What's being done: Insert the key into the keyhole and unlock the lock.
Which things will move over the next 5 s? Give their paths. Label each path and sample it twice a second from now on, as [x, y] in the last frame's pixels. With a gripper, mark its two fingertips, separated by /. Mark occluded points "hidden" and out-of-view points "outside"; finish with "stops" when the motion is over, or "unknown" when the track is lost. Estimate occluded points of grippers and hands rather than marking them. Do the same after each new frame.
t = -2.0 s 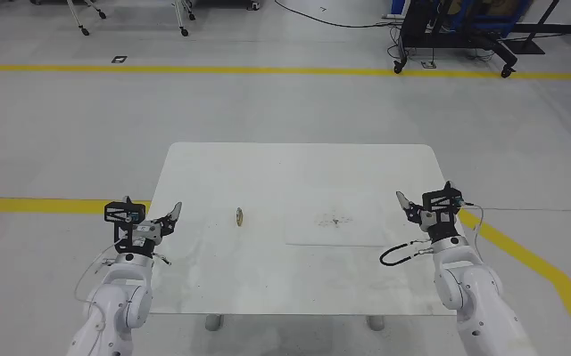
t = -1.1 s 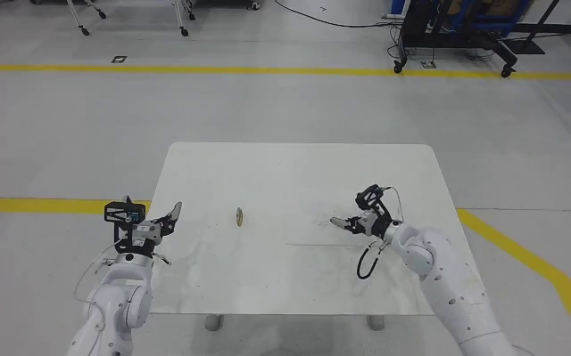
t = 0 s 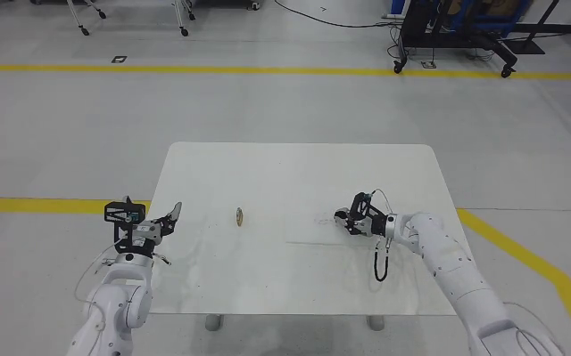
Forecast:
small silver key: [336, 221] [337, 218] [337, 218] [337, 218] [337, 218] [337, 218] [345, 205] [359, 186] [352, 174] [352, 174] [340, 164]
robot's left gripper: [128, 198]/[186, 205] [128, 198]/[186, 205] [143, 191]/[199, 202] [237, 176]/[278, 206] [293, 184]/[324, 224] [303, 202]/[325, 243] [297, 201]/[321, 240] [299, 192]/[323, 233] [241, 164]/[280, 186] [246, 177]/[257, 193] [258, 173]/[251, 189]
robot's right gripper: [334, 217]/[334, 217] [335, 214]/[335, 214] [335, 214]/[335, 214] [335, 214]/[335, 214] [335, 214]/[335, 214] [335, 214]/[335, 214] [347, 194]/[347, 194] [360, 185]/[360, 185] [353, 168]/[353, 168] [353, 168]/[353, 168] [342, 162]/[342, 161]

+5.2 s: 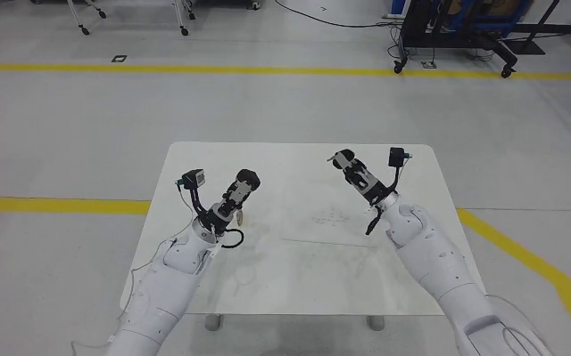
small silver key: [332, 158] [325, 164] [312, 178] [307, 185] [303, 190] [301, 194] [300, 198] [305, 206] [309, 215] [316, 214] [323, 207]
robot's left gripper: [255, 173]/[246, 187] [276, 186]/[279, 207] [287, 189]/[288, 208] [295, 192]/[297, 198] [299, 194]/[300, 199] [300, 197]/[300, 197] [299, 197]/[299, 197] [304, 205]/[305, 205] [311, 220]/[311, 220] stops
robot's right gripper: [336, 153]/[336, 153] [332, 157]/[332, 157] [317, 170]/[317, 170] [308, 181]/[308, 181] [304, 186]/[304, 186] [302, 188]/[302, 188] [305, 196]/[300, 192] [300, 220]/[301, 201] [313, 227]/[315, 207] [313, 220]/[313, 211] [313, 217]/[313, 217]

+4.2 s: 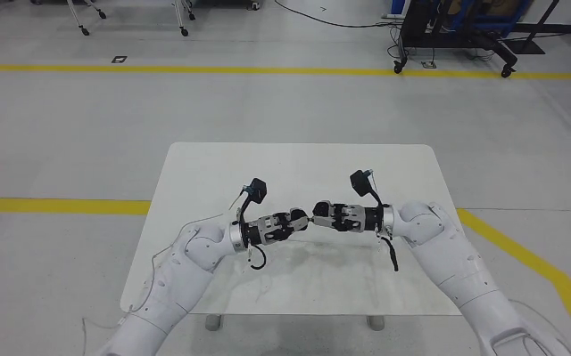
small silver key: [311, 219] [319, 212] [326, 204] [334, 197] stops
brass padlock: [239, 216] [239, 216] [239, 216] [239, 216] [239, 216] [239, 216] [239, 216] [239, 216] [239, 216] [240, 213] [249, 203]
robot's left gripper: [310, 221]/[310, 221] [310, 222]/[310, 222] [309, 219]/[311, 223] [286, 197]/[298, 222] [254, 177]/[275, 204] [219, 211]/[252, 236] [228, 208]/[250, 221] [243, 211]/[249, 214] [243, 215]/[243, 216] [239, 214]/[240, 214] [261, 196]/[261, 196]
robot's right gripper: [313, 221]/[314, 211] [312, 220]/[312, 215] [315, 216]/[315, 216] [337, 195]/[337, 195] stops

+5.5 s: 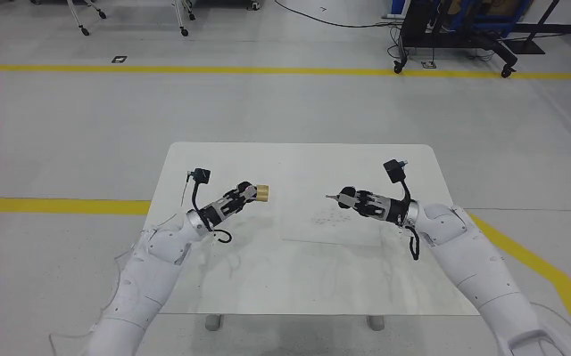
small silver key: [334, 197] [327, 183] [301, 193] [282, 202] [273, 205] [280, 195] [294, 181] [308, 167] [305, 169] [302, 174] [300, 179]
brass padlock: [258, 193] [258, 183] [266, 188] [270, 185] [275, 183] [282, 186] [287, 187] [292, 188] [301, 202] [292, 205] [280, 205]
robot's left gripper: [256, 188]/[257, 188] [241, 169]/[240, 169] [252, 178]/[251, 178] [263, 180]/[262, 180] [272, 180]/[271, 180] [278, 184]/[277, 184] [281, 188]/[280, 187] [291, 190]/[291, 190] [304, 206]/[304, 206] [298, 202]/[298, 202] [282, 192]/[282, 192]
robot's right gripper: [337, 196]/[337, 196] [337, 175]/[337, 175] [314, 190]/[314, 190] [283, 203]/[283, 203] [276, 204]/[276, 204] [280, 193]/[280, 193] [290, 187]/[290, 187] [315, 165]/[315, 165] [314, 166]/[314, 166] [301, 181]/[300, 181] [306, 179]/[306, 179]

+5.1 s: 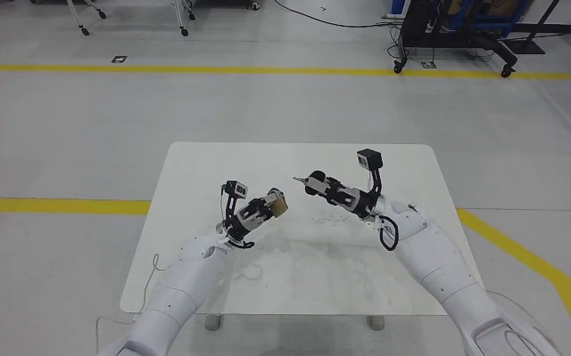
small silver key: [300, 180] [305, 176] [307, 175] [303, 179] [298, 190] [298, 193] [303, 191] [301, 191] [298, 194] [297, 195] [302, 190]
brass padlock: [277, 205] [280, 185] [282, 171] [283, 172] [286, 175] [290, 179] stops
robot's left gripper: [282, 192]/[282, 192] [287, 170]/[287, 170] [285, 162]/[285, 162] [290, 167]/[289, 166] [289, 166]/[289, 165] [293, 171]/[292, 170] stops
robot's right gripper: [306, 179]/[306, 179] [314, 175]/[313, 175] [314, 175]/[314, 175] [313, 174]/[313, 174] [302, 192]/[302, 192] [304, 191]/[304, 192] [307, 190]/[307, 190] [308, 188]/[308, 188] [300, 194]/[300, 194] stops

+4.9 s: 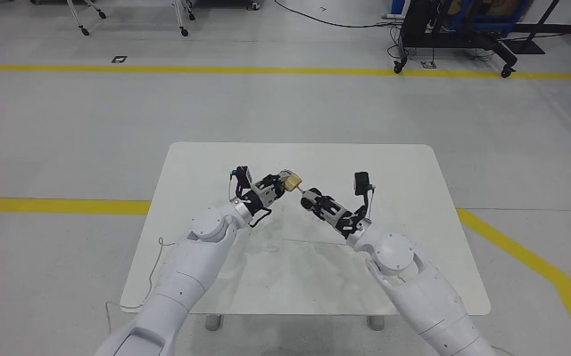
small silver key: [302, 190] [302, 189] [300, 194] [301, 198] [302, 196] [300, 192] [297, 188] [297, 186] [302, 188] [306, 190] [317, 203]
brass padlock: [291, 181] [293, 180] [293, 183] [294, 185] [295, 185] [293, 181] [291, 178] [291, 177] [296, 179] [299, 181] [310, 194]
robot's right gripper: [304, 192]/[304, 192] [301, 192]/[301, 193] [301, 201]/[301, 201] [301, 200]/[302, 200] [303, 198]/[303, 198] [302, 188]/[309, 202] [310, 180]/[301, 201] [296, 187]/[295, 189] [305, 184]/[305, 184] [304, 187]/[301, 190] [361, 177]/[342, 200]

